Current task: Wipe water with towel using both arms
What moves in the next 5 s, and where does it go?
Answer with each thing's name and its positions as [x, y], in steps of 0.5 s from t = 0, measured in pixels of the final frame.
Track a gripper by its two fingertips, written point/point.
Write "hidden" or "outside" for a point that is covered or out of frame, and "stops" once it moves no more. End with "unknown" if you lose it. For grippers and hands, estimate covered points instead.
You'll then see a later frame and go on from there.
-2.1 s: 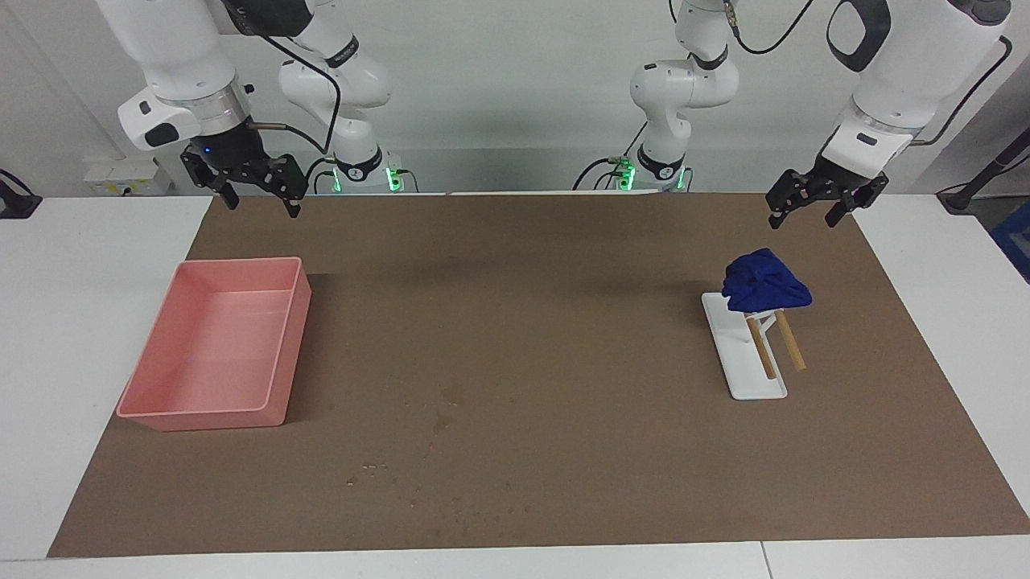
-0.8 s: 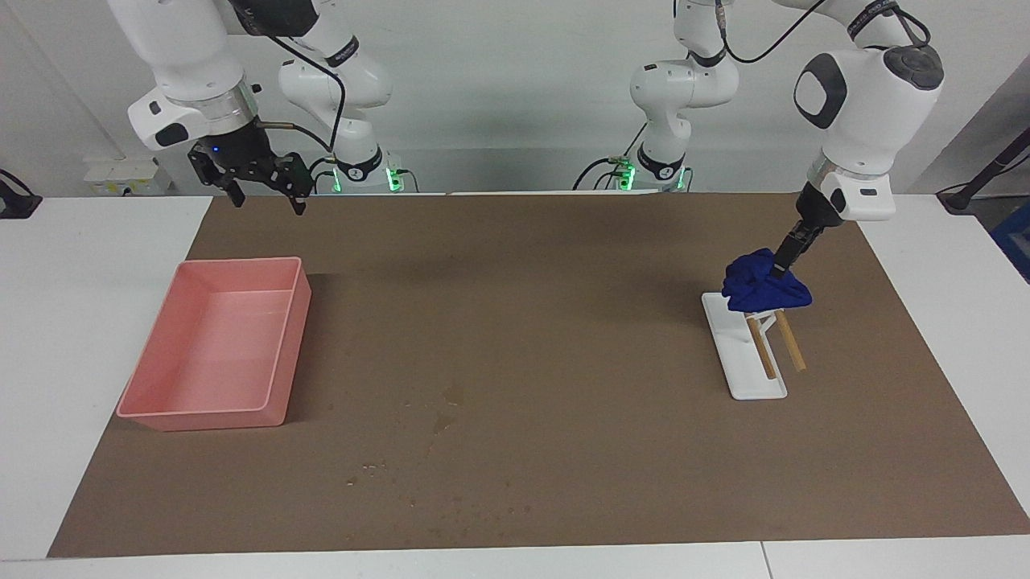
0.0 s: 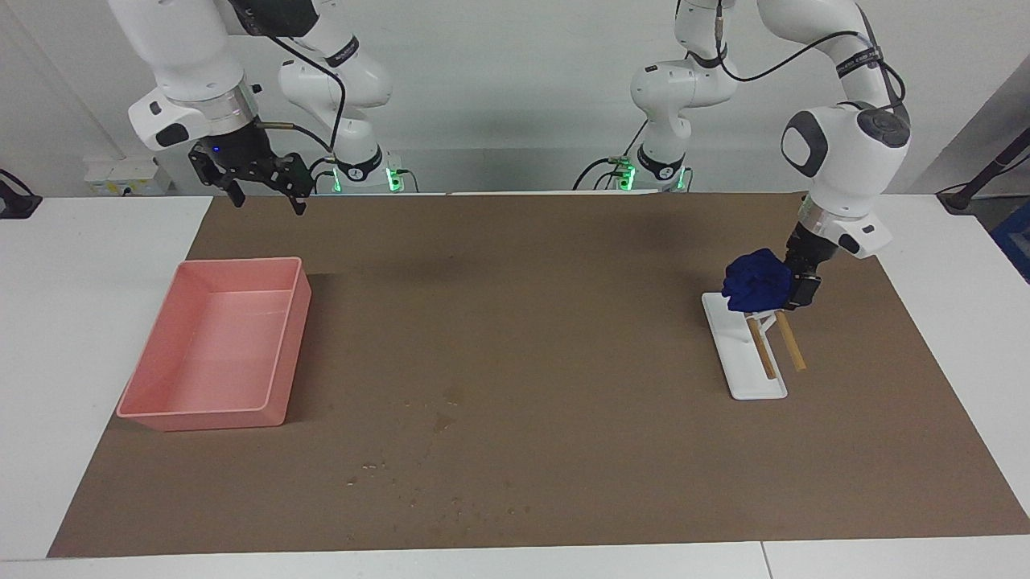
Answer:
dark blue towel: [761, 281] [757, 281] [753, 280] [733, 268] [675, 233] [575, 198] [485, 178] [467, 167] stops
robot's left gripper: [790, 308]/[787, 275] [787, 312]/[784, 282] [780, 296]/[781, 288] [757, 283]/[760, 274] [710, 240]/[710, 232] [600, 202]/[598, 194] [506, 178]/[504, 172] [479, 167]/[476, 162] stops
robot's right gripper: [243, 203]/[299, 210] [243, 205]/[299, 212] [243, 205]/[299, 212] [244, 204]/[300, 213] [310, 197]/[346, 218] [395, 182]/[413, 212] [436, 175]/[456, 205] [441, 179]/[461, 209] [447, 191]/[457, 206] [447, 190]/[455, 202] [449, 194]/[451, 196]

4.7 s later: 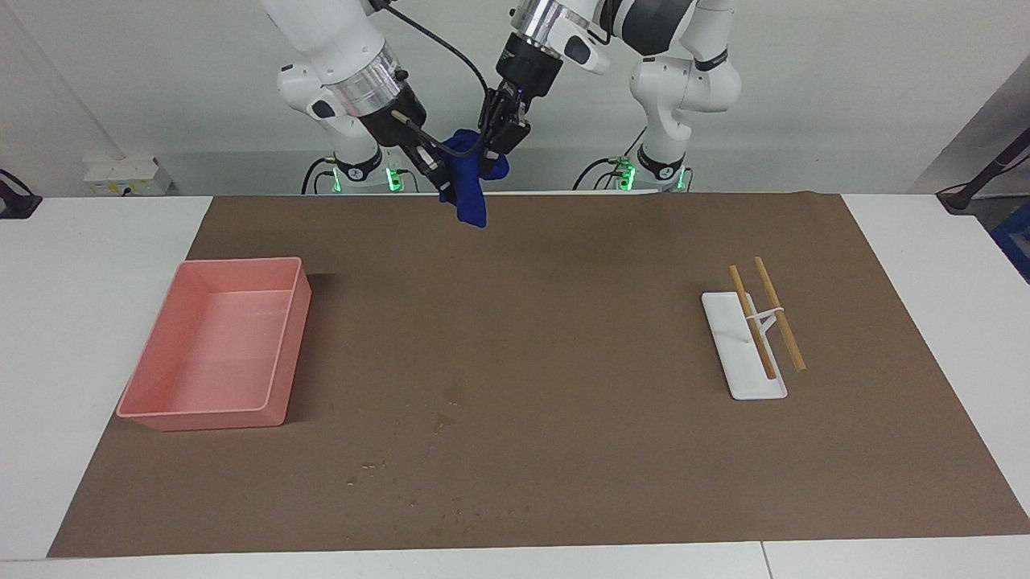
dark blue towel: [468, 174] [465, 175] [459, 180] [458, 206] [447, 283] [451, 354] [430, 435] [418, 474] [422, 460] [441, 416] [447, 367]
robot's left gripper: [480, 171]/[477, 166] [480, 171]/[477, 166] [479, 172]/[476, 167] [479, 179]/[476, 174] [491, 178]/[477, 154] [637, 240]/[599, 208] [745, 267]/[701, 234] [775, 271]/[746, 238] [759, 252]/[769, 225] [782, 234]/[823, 219] [794, 242]/[846, 232]
robot's right gripper: [450, 194]/[453, 197] [444, 197]/[447, 200] [434, 205]/[436, 208] [443, 228]/[444, 231] [435, 272]/[437, 275] [425, 366]/[426, 369] [399, 463]/[402, 465] [407, 476]/[410, 478] [413, 454]/[416, 456] [431, 410]/[434, 412] [446, 356]/[450, 357]

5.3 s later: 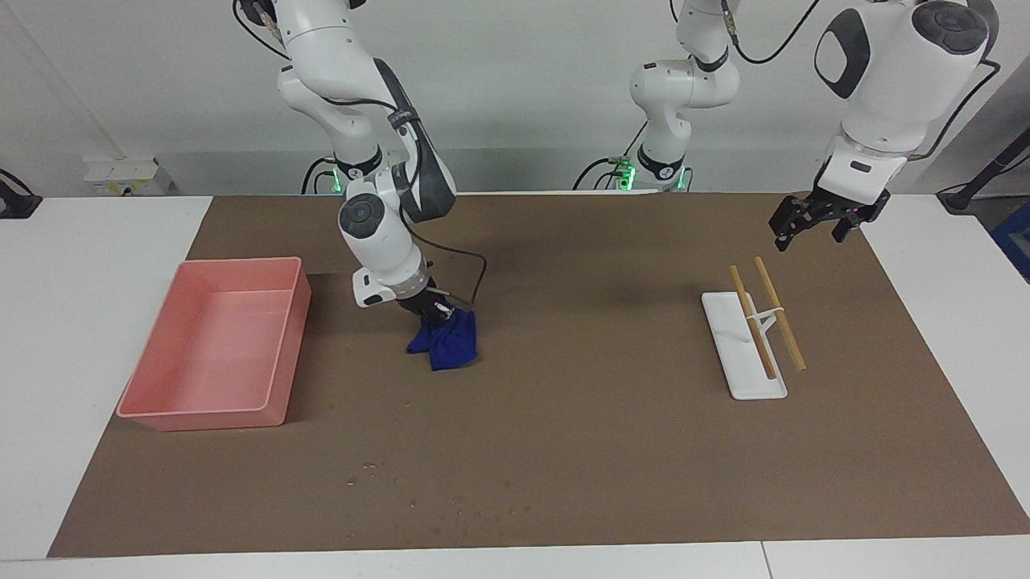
dark blue towel: [446, 338] [383, 302] [292, 289] [233, 290] [232, 321] [229, 338] stops
robot's left gripper: [784, 247]/[837, 237] [775, 246]/[828, 238] [762, 243]/[816, 237] [765, 243]/[819, 236] [762, 241]/[815, 238] [765, 240]/[817, 238] [765, 239]/[817, 237] [765, 239]/[818, 237] [766, 239]/[818, 236] [769, 229]/[822, 227] [775, 209]/[829, 206]
robot's right gripper: [437, 327]/[441, 328] [353, 290]/[357, 292] [231, 253]/[236, 255] [175, 268]/[180, 270] [176, 315]/[181, 316] [186, 333]/[191, 334] [197, 320]/[232, 328] [208, 257]/[262, 267] [256, 217]/[312, 226] [246, 216]/[302, 225] [240, 216]/[297, 223]

